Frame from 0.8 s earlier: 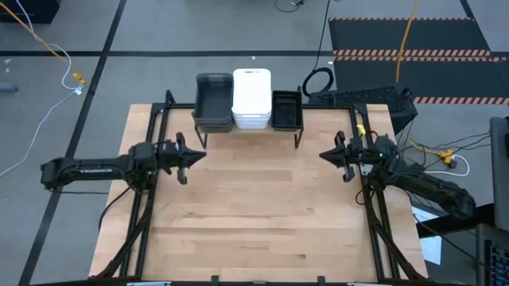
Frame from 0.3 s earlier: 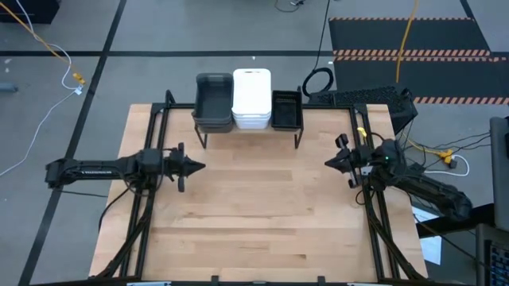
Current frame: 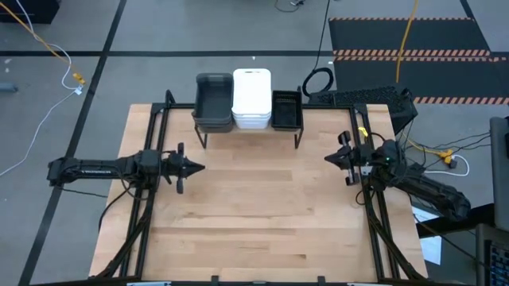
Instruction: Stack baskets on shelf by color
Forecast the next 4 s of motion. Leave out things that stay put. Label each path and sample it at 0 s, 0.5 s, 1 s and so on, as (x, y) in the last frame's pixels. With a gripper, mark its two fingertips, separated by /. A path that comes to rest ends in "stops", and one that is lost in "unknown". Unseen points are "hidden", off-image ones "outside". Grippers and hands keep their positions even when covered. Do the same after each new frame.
robot's left gripper: (206, 168)/(206, 169) (203, 171)/(203, 171) (200, 182)/(200, 184) stops

